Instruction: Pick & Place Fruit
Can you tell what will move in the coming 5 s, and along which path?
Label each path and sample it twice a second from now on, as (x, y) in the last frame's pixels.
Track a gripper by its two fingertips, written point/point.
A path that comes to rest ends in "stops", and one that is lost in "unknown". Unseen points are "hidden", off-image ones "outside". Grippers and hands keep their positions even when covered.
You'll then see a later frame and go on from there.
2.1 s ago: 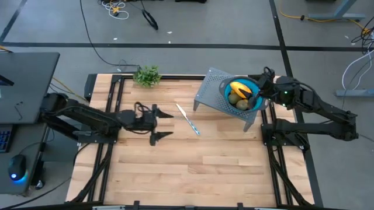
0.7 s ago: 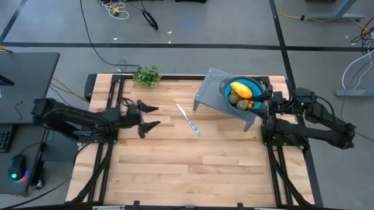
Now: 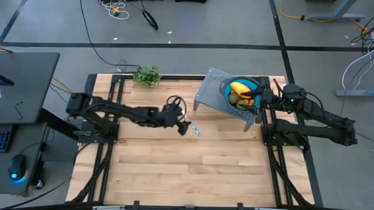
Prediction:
robot's left gripper: (183, 114)/(191, 123) (184, 117)/(195, 122) (179, 115)/(190, 118) (181, 115)/(192, 119) (177, 117)/(188, 121) (178, 116)/(187, 120) (181, 109)/(189, 117) (190, 125)/(194, 137) (189, 133)/(189, 144) (180, 124)/(180, 136) (171, 110)/(172, 122)
robot's right gripper: (238, 104)/(239, 94) (238, 104)/(239, 94) (239, 99)/(240, 89) (238, 99)/(240, 89) (238, 100)/(240, 90) (238, 101)/(239, 91) (224, 112)/(224, 102) (220, 125)/(221, 114) (213, 141)/(214, 130) (198, 145)/(200, 135) (190, 139)/(195, 131)

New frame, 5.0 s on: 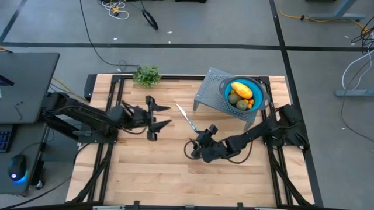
knife with blue patterned handle: (188, 120) (188, 120) (187, 120) (186, 120) (185, 121) (184, 122) (183, 123) stops
robot's left gripper: (171, 110)/(172, 122) (162, 111)/(161, 123) (161, 114)/(160, 126) stops
robot's right gripper: (190, 139)/(195, 131) (188, 134)/(193, 127) (188, 131)/(194, 124) stops

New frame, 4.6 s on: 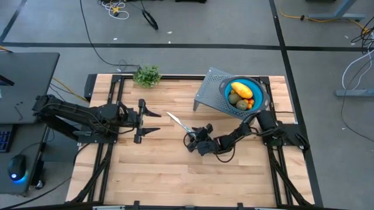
knife with blue patterned handle: (182, 124) (181, 124) (181, 124) (186, 123) (189, 120) (188, 116) (184, 116) (180, 120) (178, 122) stops
robot's left gripper: (162, 117)/(160, 128) (162, 117)/(160, 128) (162, 117)/(161, 128) (162, 119)/(160, 131) (162, 119)/(160, 131) (161, 126)/(157, 138) (177, 130)/(174, 141) (179, 123)/(176, 134) (182, 124)/(179, 136) (183, 122)/(180, 135) (181, 119)/(179, 131)
robot's right gripper: (188, 133)/(193, 128) (191, 132)/(193, 130) (187, 132)/(189, 131) (192, 126)/(194, 124) (194, 127)/(196, 125) (195, 122)/(197, 120) (193, 124)/(195, 122) (192, 129)/(193, 127) (191, 129)/(192, 126) (192, 130)/(193, 127) (191, 133)/(192, 131)

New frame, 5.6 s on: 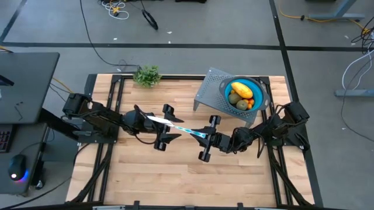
knife with blue patterned handle: (176, 127) (176, 126) (177, 126) (176, 125) (176, 124) (176, 123) (174, 116) (180, 103) (188, 92) (196, 83) (202, 78)
robot's left gripper: (184, 122)/(181, 134) (183, 123)/(181, 132) (182, 127)/(182, 129) (182, 126)/(182, 128) (182, 126)/(182, 128) (183, 126)/(183, 127) (181, 118)/(181, 119) (195, 103)/(195, 104) (202, 87)/(203, 88) (207, 84)/(208, 85) (207, 86)/(207, 87)
robot's right gripper: (191, 133)/(192, 130) (191, 132)/(191, 129) (191, 133)/(191, 130) (187, 132)/(188, 129) (186, 133)/(187, 129) (187, 134)/(189, 128) (191, 135)/(196, 126) (196, 140)/(202, 130) (210, 146)/(216, 136) stops

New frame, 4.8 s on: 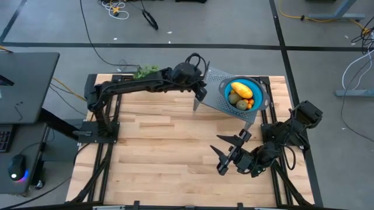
knife with blue patterned handle: (201, 78) (205, 79) (205, 78) (208, 78) (209, 78) (209, 77) (212, 80) (212, 82) (211, 83) stops

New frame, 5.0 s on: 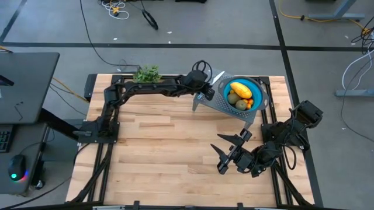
robot's left gripper: (209, 84)/(212, 86) (205, 86)/(207, 90) (204, 85)/(207, 90) (203, 85)/(206, 90) (203, 86)/(205, 89) (206, 87)/(208, 89) (206, 87)/(207, 88) (205, 85)/(207, 89) (202, 86)/(203, 94) (203, 90)/(204, 98) (203, 89)/(204, 96)

